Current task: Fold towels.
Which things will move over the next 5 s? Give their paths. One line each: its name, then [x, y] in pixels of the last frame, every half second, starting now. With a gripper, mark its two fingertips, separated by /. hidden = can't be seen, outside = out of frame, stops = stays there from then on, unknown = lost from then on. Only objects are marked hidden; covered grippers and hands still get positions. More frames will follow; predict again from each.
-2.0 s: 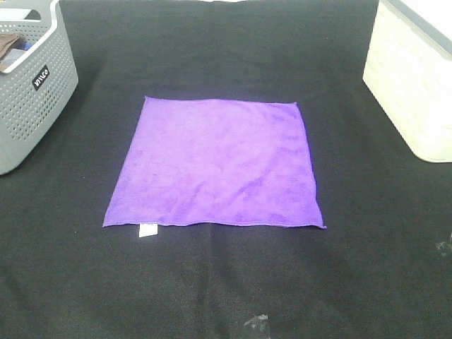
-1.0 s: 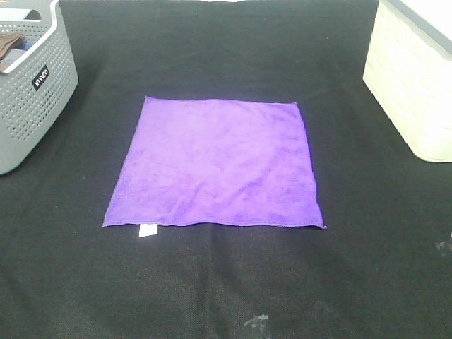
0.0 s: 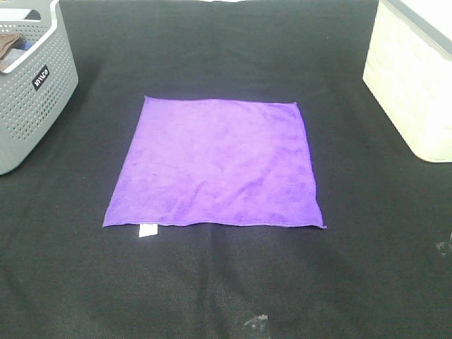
left gripper: outside outside outside outside outside [55, 138]/[0, 147] [92, 155]/[29, 167] [119, 177]/[57, 191] [126, 195]/[69, 209] [127, 198]/[72, 211] [143, 198]/[90, 208]
right gripper: outside outside outside outside outside [357, 113]/[412, 135] [352, 131]/[404, 151] [325, 183]/[380, 200] [306, 191]/[358, 212] [303, 190]/[354, 211] [297, 188]/[345, 208]

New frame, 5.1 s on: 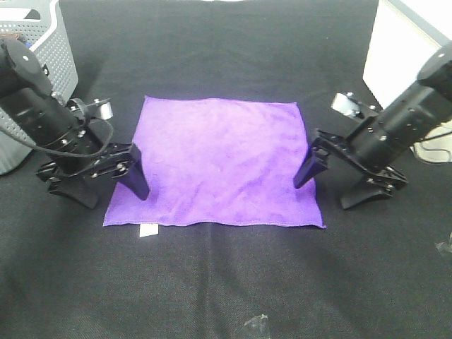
purple towel: [218, 165] [219, 165] [220, 164] [216, 172] [212, 181] [208, 188] [208, 173] [209, 156] [210, 152] [210, 155] [210, 158]
left gripper: [145, 198]/[93, 208] [154, 206]/[120, 209] [163, 213]/[147, 210] [145, 225]/[131, 223] [127, 237]/[115, 236] [111, 245]/[101, 245] [117, 199]/[108, 199] [132, 148]/[125, 148] [140, 134]/[133, 134] [143, 139]/[136, 138] [145, 144]/[138, 143]
right gripper: [296, 187]/[343, 208] [282, 197]/[314, 207] [268, 208]/[284, 206] [278, 210]/[292, 207] [288, 211]/[300, 208] [297, 211]/[307, 207] [288, 170]/[298, 167] [280, 134]/[288, 132] [277, 127]/[285, 125] [276, 133]/[285, 131] [275, 140]/[284, 138]

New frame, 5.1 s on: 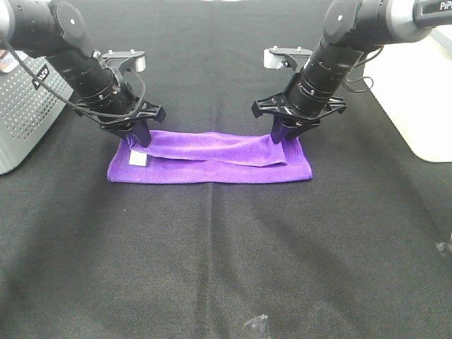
purple towel: [210, 159] [210, 159] [210, 159] [210, 159] [210, 159] [210, 159] [210, 159] [212, 159] [215, 160] [179, 149] [186, 144]
left gripper: [146, 145]/[139, 144] [134, 152]/[111, 146] [123, 156]/[84, 146] [118, 141]/[79, 137] [129, 120]/[90, 131] [135, 137]/[90, 152] [141, 145]/[98, 162] [146, 153]/[116, 163] [151, 164]/[139, 165] [115, 141]/[109, 140] [150, 125]/[144, 124]
right gripper: [275, 142]/[284, 140] [277, 146]/[296, 142] [281, 146]/[308, 141] [295, 128]/[325, 122] [306, 122]/[339, 117] [312, 130]/[346, 126] [312, 131]/[346, 126] [311, 131]/[345, 126] [310, 131]/[344, 126] [311, 128]/[344, 124] [315, 109]/[350, 104]

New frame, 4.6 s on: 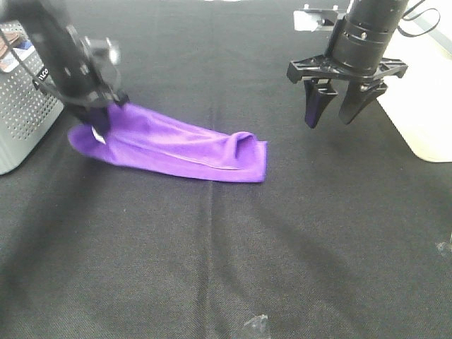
purple towel: [169, 145] [191, 144] [209, 150] [218, 151] [220, 151] [221, 153] [226, 155] stops
left gripper: [105, 134]/[99, 133] [162, 123]/[155, 122] [215, 135]/[208, 135] [265, 135]/[241, 139] [247, 125]/[217, 121] [250, 149]/[219, 142] [264, 156]/[231, 154] [247, 118]/[213, 119] outside outside outside
right gripper: [311, 127]/[345, 123] [316, 104]/[351, 100] [325, 74]/[362, 71] [327, 57]/[365, 55] [324, 48]/[363, 48] [323, 46]/[362, 47] [323, 46]/[362, 47] [326, 37]/[367, 37] [350, 12]/[403, 10] outside outside

